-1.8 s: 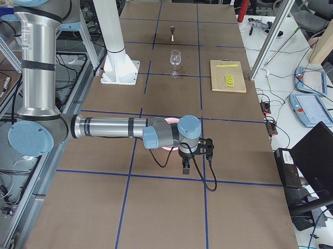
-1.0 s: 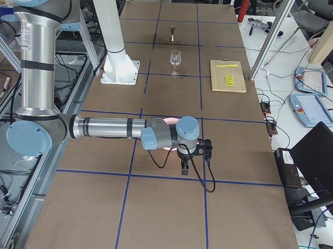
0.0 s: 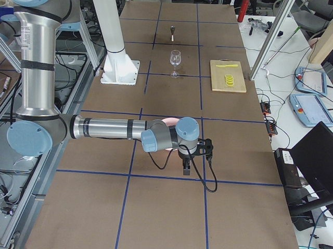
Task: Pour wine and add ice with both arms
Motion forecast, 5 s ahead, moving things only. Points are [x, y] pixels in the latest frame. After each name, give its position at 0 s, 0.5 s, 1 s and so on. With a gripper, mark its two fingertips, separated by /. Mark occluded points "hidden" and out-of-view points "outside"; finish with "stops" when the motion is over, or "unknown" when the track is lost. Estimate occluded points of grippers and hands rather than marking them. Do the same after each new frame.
robot's left gripper: outside outside [181, 8]/[177, 11] [173, 19]/[169, 21] [170, 24]/[166, 27] [169, 27]/[165, 31] [169, 32]/[167, 36] [172, 30]/[171, 35] [173, 33]/[172, 38] [174, 34]/[173, 37] [174, 34]/[174, 35]
robot's right gripper: [186, 154]/[186, 171] [186, 150]/[187, 167] [186, 145]/[187, 162] [186, 145]/[188, 162] [187, 144]/[188, 161] stops

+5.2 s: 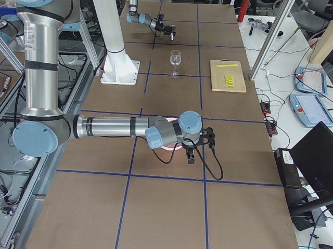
steel jigger: [173, 33] [172, 31] [173, 33] [175, 36] [176, 40] [177, 42] [177, 43] [176, 43] [176, 44] stops
robot's left gripper: [174, 34]/[174, 35] [174, 33]/[174, 34] [174, 32]/[173, 33] [175, 36]/[174, 37] [178, 40]/[177, 42] [181, 46]/[180, 48] [179, 48]/[177, 50] [180, 47]/[178, 49] [180, 47]/[178, 49] [181, 47]/[179, 49] [182, 46]/[180, 48]

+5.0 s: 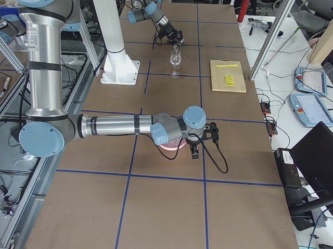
steel jigger: [177, 45] [178, 45] [179, 43] [181, 40] [180, 35] [180, 29] [182, 25] [180, 27] [179, 30] [177, 31] [176, 32]
robot's left gripper: [182, 46]/[180, 48] [182, 47]/[180, 48] [183, 46]/[180, 47] [185, 43]/[182, 45] [182, 40]/[180, 41] [181, 31]/[180, 33] [183, 27]/[183, 28] [181, 29]/[181, 30] [180, 31]/[179, 32] [179, 33]/[179, 34] [178, 34]/[177, 36]

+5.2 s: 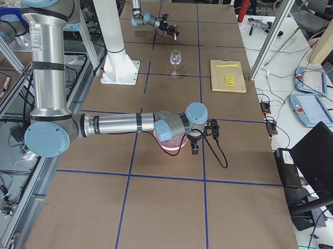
clear ice cube: [171, 140] [171, 140] [171, 140] [171, 140] [171, 140] [171, 140] [171, 140] [172, 137] [178, 123] [184, 109] [188, 91]
robot's left gripper: [178, 34]/[177, 36] [177, 34]/[175, 38] [173, 35]/[170, 39] [169, 27]/[164, 32] [170, 20]/[164, 25] [177, 14]/[171, 19] [180, 12]/[174, 18] [180, 11]/[175, 17] [181, 11]/[175, 16] [181, 8]/[176, 14] [186, 8]/[181, 14]
robot's right gripper: [192, 134]/[193, 151] [192, 134]/[194, 150] [192, 134]/[194, 150] [191, 135]/[193, 151] [189, 125]/[189, 140] [180, 121]/[179, 135] [175, 129]/[172, 141] [172, 132]/[170, 140] [169, 132]/[168, 136] [177, 115]/[176, 118] [188, 89]/[187, 92]

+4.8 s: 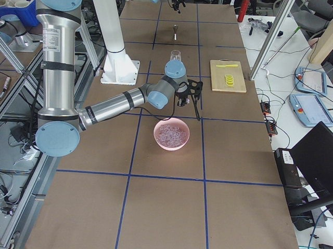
clear ice cube: [187, 101] [189, 78] [183, 66] [175, 54] [175, 57] [175, 60] hidden hidden hidden hidden [175, 61]
robot's left gripper: [183, 8]/[178, 14] [188, 9]/[184, 14] [188, 10]/[185, 14] [188, 10]/[185, 14] [188, 10]/[185, 14] [188, 10]/[185, 14] [188, 10]/[185, 14] [190, 9]/[186, 13] [191, 6]/[188, 11] outside/[191, 3] outside
robot's right gripper: [185, 100]/[184, 103] [188, 77]/[187, 80] [183, 58]/[182, 61] [175, 51]/[174, 54] [174, 48]/[173, 51] [174, 47]/[173, 51] [178, 44]/[173, 55] [187, 57]/[181, 68] [188, 87]/[185, 99] [190, 119]/[190, 133] [190, 145]/[192, 162]

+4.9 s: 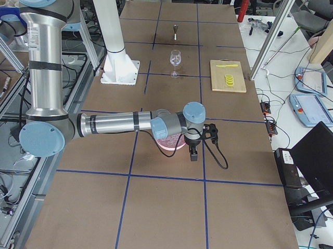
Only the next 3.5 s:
robot's left gripper: outside/[191, 0] outside outside outside outside outside stops
robot's right gripper: [190, 142]/[192, 158] [188, 149]/[191, 166] [188, 150]/[191, 167] [188, 153]/[190, 170] [187, 154]/[189, 171] stops

